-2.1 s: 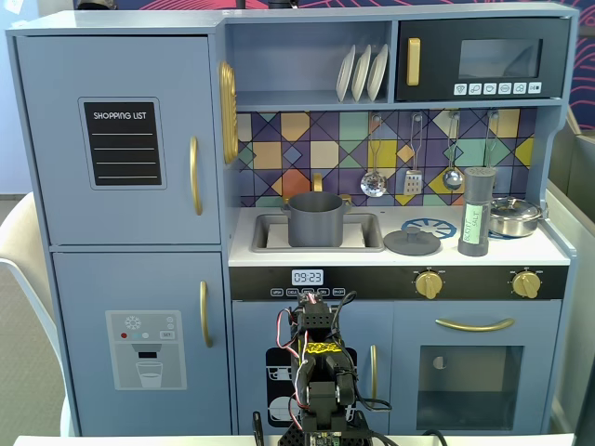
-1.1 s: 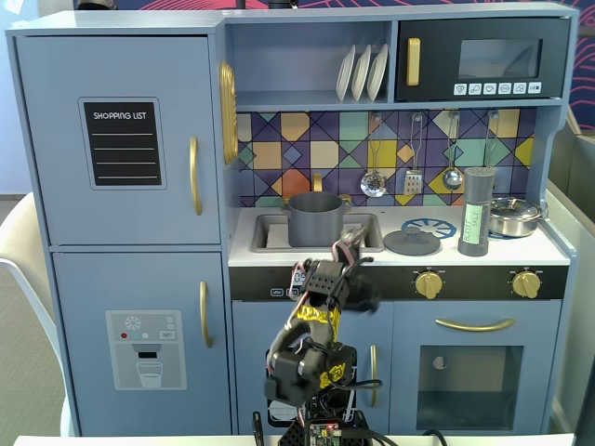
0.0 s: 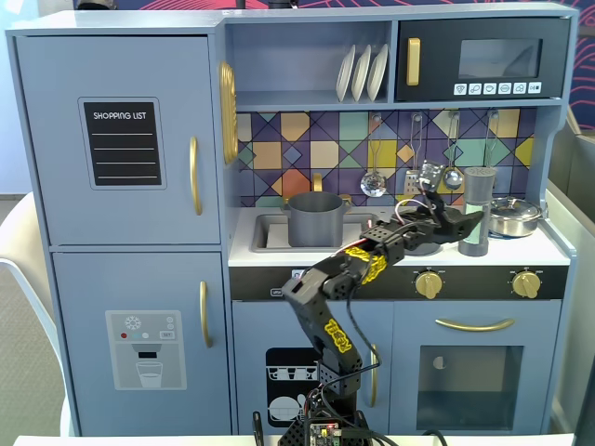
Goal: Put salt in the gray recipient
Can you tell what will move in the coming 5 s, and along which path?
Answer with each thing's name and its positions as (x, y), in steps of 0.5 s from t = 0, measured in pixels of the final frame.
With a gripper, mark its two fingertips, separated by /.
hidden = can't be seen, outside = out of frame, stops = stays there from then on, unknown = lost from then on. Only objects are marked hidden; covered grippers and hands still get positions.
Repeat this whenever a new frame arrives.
gray salt shaker with green label: (476, 212) (476, 212) (481, 209) (458, 171) (382, 147) (286, 149) (293, 152) (298, 155) (296, 152) (293, 146) (288, 143)
black robot gripper: (483, 214)/(460, 210) (496, 210)/(464, 207) (499, 210)/(470, 205) (470, 177)/(445, 168) (388, 157)/(379, 142) (283, 162)/(298, 138) (287, 165)/(306, 141) (292, 168)/(313, 145) (291, 165)/(311, 142) (289, 161)/(308, 137) (284, 157)/(302, 132)

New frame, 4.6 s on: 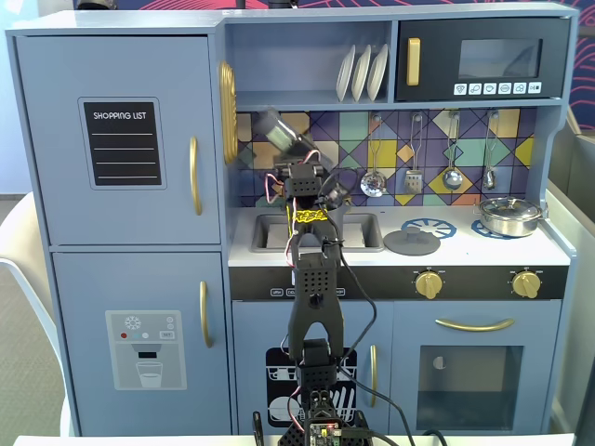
gray salt shaker with green label: (293, 145) (287, 142) (291, 148) (315, 158) (391, 160) (456, 170) (463, 186) (469, 202) (472, 207) (472, 212) (471, 213)
black robot gripper: (288, 160)/(308, 136) (283, 156)/(301, 131) (286, 162)/(304, 136) (311, 170)/(324, 144) (401, 170)/(385, 145) (478, 168)/(444, 167) (484, 183)/(450, 181) (490, 199)/(457, 196) (493, 204)/(459, 202) (496, 209)/(460, 207) (493, 215)/(459, 214)

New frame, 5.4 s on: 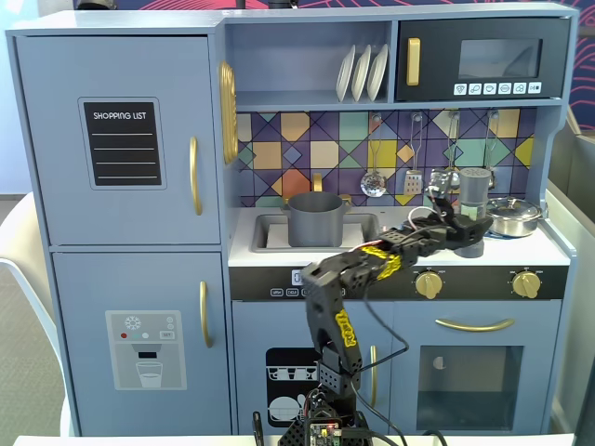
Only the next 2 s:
black robot gripper: (493, 219)/(456, 217) (380, 255)/(364, 253) (325, 307)/(317, 307) (320, 321)/(312, 321) (320, 321)/(312, 321)

